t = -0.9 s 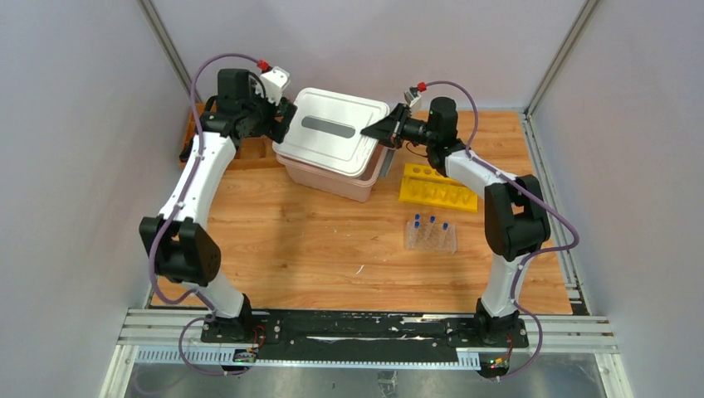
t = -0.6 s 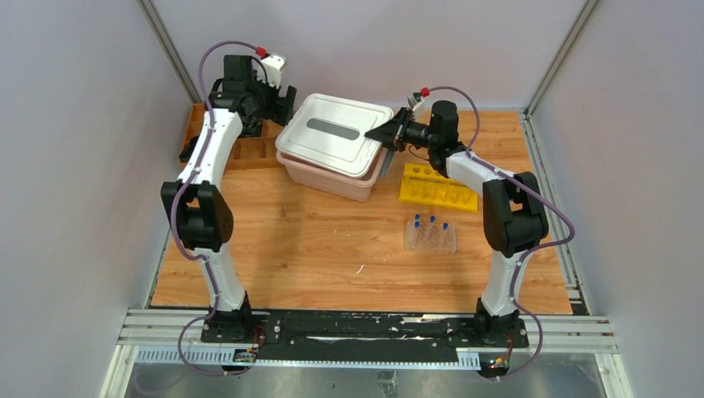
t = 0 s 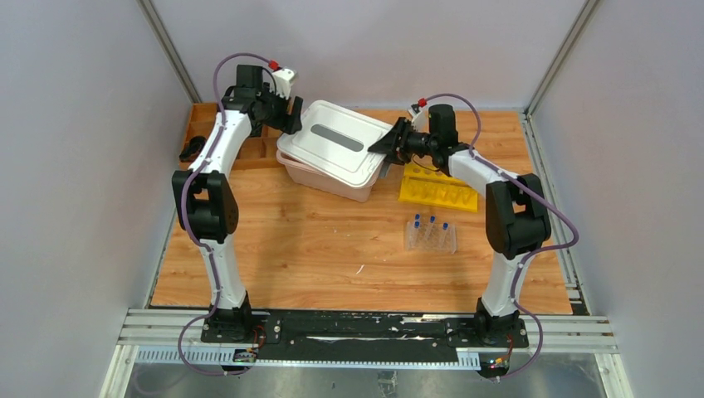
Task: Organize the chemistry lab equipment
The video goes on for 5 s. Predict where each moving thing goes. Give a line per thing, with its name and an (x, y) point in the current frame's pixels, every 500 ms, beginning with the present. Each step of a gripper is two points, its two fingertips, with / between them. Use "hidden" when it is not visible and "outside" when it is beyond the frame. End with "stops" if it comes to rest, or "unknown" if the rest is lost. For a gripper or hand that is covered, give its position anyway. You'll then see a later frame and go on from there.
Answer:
white lid with grey handle: (337, 142) (337, 142) (337, 142) (337, 142) (335, 143) (335, 144) (334, 144) (335, 147) (337, 151) (331, 170) (324, 189)
pale plastic storage bin: (332, 159) (332, 159) (332, 159) (332, 159) (332, 159) (332, 159) (332, 159) (334, 161) (338, 164) (332, 180) (325, 198)
robot's left gripper: (282, 118)/(302, 127) (280, 125)/(298, 133) (279, 132)/(295, 138) (279, 136)/(294, 140) (277, 141)/(291, 145) (278, 141)/(292, 146) (278, 132)/(291, 136) (280, 130)/(292, 133) (289, 146)/(293, 147) (287, 185)/(290, 187) (271, 186)/(274, 188)
robot's right gripper: (369, 149)/(374, 155) (379, 149)/(396, 160) (382, 142)/(399, 148) (382, 151)/(394, 155) (381, 140)/(389, 142) (381, 137)/(390, 139) (380, 140)/(390, 142) (378, 141)/(390, 143) (381, 142)/(390, 143) (379, 153)/(387, 154) (363, 180)/(382, 180)

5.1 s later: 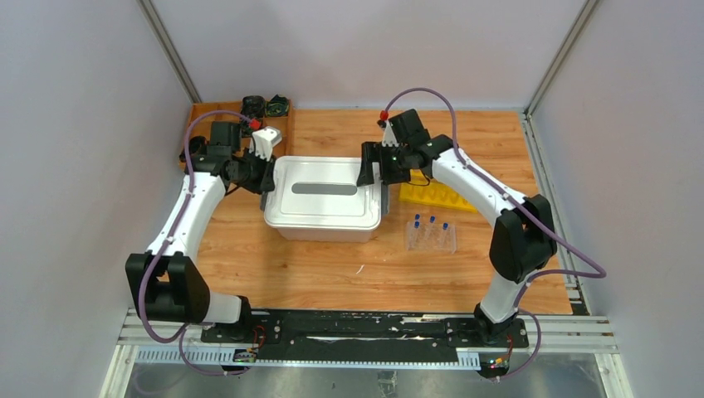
robot's left gripper: (269, 185)/(275, 187) (238, 152)/(268, 164) (228, 183)/(254, 183) (251, 194)/(268, 187) (258, 192)/(272, 184) (264, 191)/(277, 190) (268, 190)/(280, 191) (257, 166)/(282, 174) (210, 180)/(242, 184) (237, 192)/(265, 195) (248, 191)/(276, 195)
robot's right gripper: (359, 183)/(383, 182) (389, 168)/(413, 171) (375, 193)/(390, 201) (366, 195)/(378, 202) (356, 200)/(372, 200) (362, 196)/(376, 195) (364, 195)/(377, 194) (370, 187)/(401, 180) (486, 178)/(520, 190) (500, 208)/(529, 223) (484, 205)/(514, 216)

